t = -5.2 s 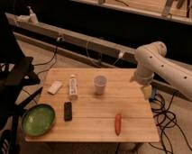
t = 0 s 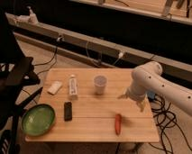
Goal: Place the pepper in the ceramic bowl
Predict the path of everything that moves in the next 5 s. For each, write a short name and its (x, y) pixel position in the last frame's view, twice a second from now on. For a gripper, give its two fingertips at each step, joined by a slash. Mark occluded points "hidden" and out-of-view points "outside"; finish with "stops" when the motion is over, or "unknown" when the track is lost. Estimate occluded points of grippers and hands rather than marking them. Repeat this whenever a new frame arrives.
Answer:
red pepper: (118, 124) (118, 124) (119, 125) (119, 125) (119, 125) (119, 125) (120, 126) (120, 126) (120, 126) (116, 120) (112, 114)
robot's right gripper: (139, 112)/(119, 101) (132, 111)/(120, 106) (130, 117)/(118, 112) (130, 118)/(118, 113) (133, 121)/(113, 113) (133, 125)/(113, 117) (126, 125)/(115, 121) (126, 126)/(115, 122) (123, 125)/(119, 123) (119, 121)/(118, 120) (111, 108)/(109, 107)

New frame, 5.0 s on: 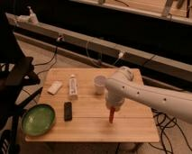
red pepper: (112, 114) (106, 113) (99, 112) (93, 112) (87, 111) (80, 110) (74, 109) (67, 108) (61, 108) (54, 107) (48, 106)
robot's right gripper: (111, 108)/(109, 107) (111, 109)/(103, 106) (104, 105)/(96, 103) (96, 103)/(88, 101) (88, 101)/(80, 100) (89, 102)/(81, 101) (86, 103)/(77, 102) (80, 103)/(74, 102) (75, 99)/(74, 99) (64, 100)/(63, 100) (51, 103)/(44, 102)

